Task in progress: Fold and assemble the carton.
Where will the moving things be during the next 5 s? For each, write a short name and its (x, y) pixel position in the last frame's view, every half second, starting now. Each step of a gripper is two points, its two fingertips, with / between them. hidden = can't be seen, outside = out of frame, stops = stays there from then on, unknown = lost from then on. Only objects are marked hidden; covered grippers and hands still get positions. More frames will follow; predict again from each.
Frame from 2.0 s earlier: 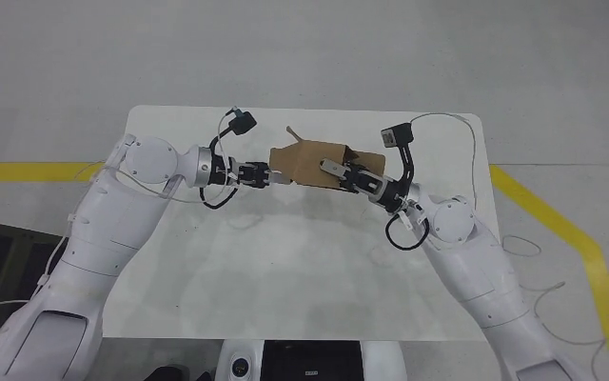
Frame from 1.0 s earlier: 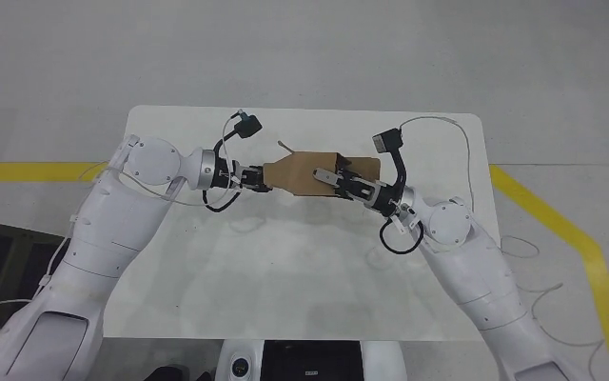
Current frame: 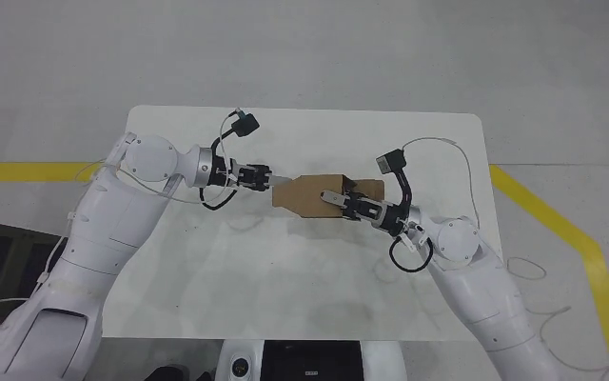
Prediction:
brown cardboard carton: (325, 196) (320, 194) (332, 185) (336, 180) (330, 181) (326, 182) (322, 183) (321, 184) (319, 184) (315, 189) (311, 195)
robot's left gripper: (268, 178)/(292, 184) (273, 181)/(297, 188) (268, 180)/(291, 184) (265, 172)/(286, 176) (264, 175)/(288, 176) (267, 178)/(290, 178) (275, 179)/(296, 181) (277, 180)/(295, 182) (277, 180)/(292, 184) (283, 178)/(297, 182) (268, 167)/(285, 174)
robot's right gripper: (320, 193)/(320, 193) (315, 191)/(315, 191) (322, 185)/(322, 185) (329, 179)/(329, 179) (322, 178)/(322, 178) (315, 179)/(315, 179) (309, 180)/(308, 180) (312, 180)/(312, 180) (311, 180)/(311, 180) (310, 179)/(310, 179) (312, 188)/(312, 188)

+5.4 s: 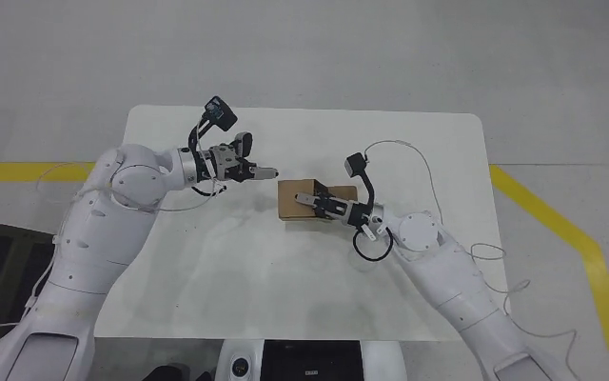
brown cardboard carton: (307, 200) (300, 202) (301, 202) (302, 203) (302, 203) (302, 203) (301, 204) stops
robot's left gripper: (251, 142)/(277, 176) (247, 155)/(265, 205) (245, 154)/(264, 204) (261, 169)/(273, 225) (266, 179)/(273, 236) (277, 176)/(287, 231) (284, 174)/(293, 228) stops
robot's right gripper: (295, 196)/(295, 196) (286, 197)/(286, 197) (300, 192)/(307, 198) (319, 195)/(326, 199) (329, 212)/(338, 208) (322, 224)/(322, 224) (306, 212)/(306, 212) (295, 211)/(295, 211) (320, 207)/(320, 207) (311, 206)/(311, 206) (295, 212)/(295, 212)

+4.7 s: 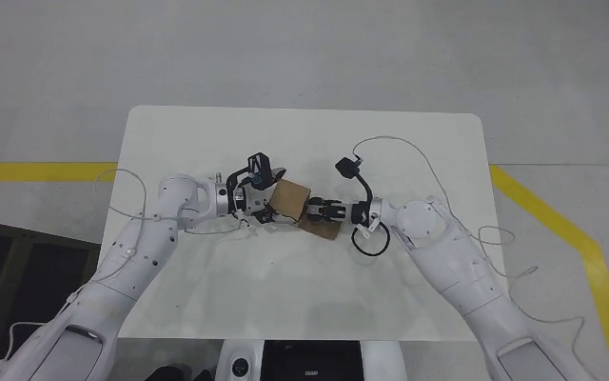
brown cardboard carton: (298, 206) (296, 206) (297, 203) (299, 199) stops
robot's right gripper: (305, 208)/(305, 208) (289, 211)/(290, 211) (297, 205)/(297, 205) (329, 214)/(330, 214) (334, 220)/(341, 220) (334, 209)/(343, 211) (336, 209)/(345, 211) (321, 199)/(329, 201) (311, 197)/(321, 198) (318, 194)/(336, 196) (325, 196)/(339, 200)

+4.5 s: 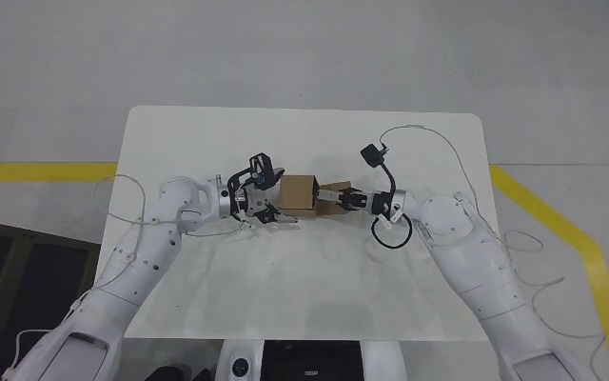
brown cardboard carton: (305, 195) (303, 198) (300, 200) (298, 201) (295, 200) (292, 200) (289, 201) (290, 202) (292, 201) stops
robot's right gripper: (318, 194)/(336, 196) (325, 196)/(339, 200) (325, 183)/(328, 195) (317, 204)/(325, 213) (304, 198)/(315, 203) (298, 194)/(306, 201) (300, 199)/(305, 203) (301, 203)/(306, 206) (306, 205)/(311, 207) (308, 204)/(313, 206) (310, 202)/(316, 204)

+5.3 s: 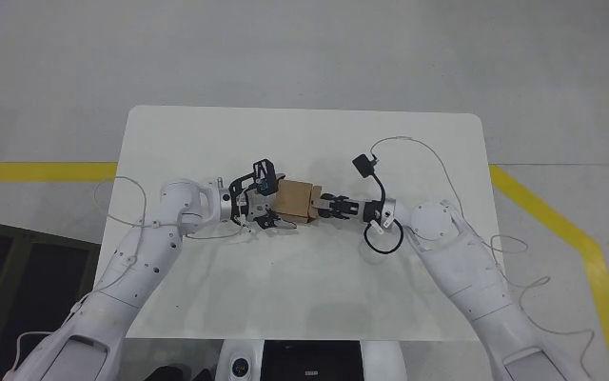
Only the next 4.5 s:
robot's left gripper: (284, 178)/(295, 230) (285, 178)/(295, 231) (285, 179)/(296, 231) (284, 178)/(294, 231) (283, 177)/(294, 230) (284, 177)/(295, 230) (279, 172)/(291, 224) (244, 130)/(268, 177) (211, 99)/(244, 141) (210, 97)/(243, 139)
robot's right gripper: (312, 202)/(317, 204) (308, 202)/(314, 203) (303, 202)/(310, 202) (310, 200)/(318, 199) (319, 210)/(319, 210) (305, 210)/(305, 210) (315, 199)/(315, 199) (352, 176)/(358, 164) (410, 136)/(434, 102) (411, 129)/(443, 94)

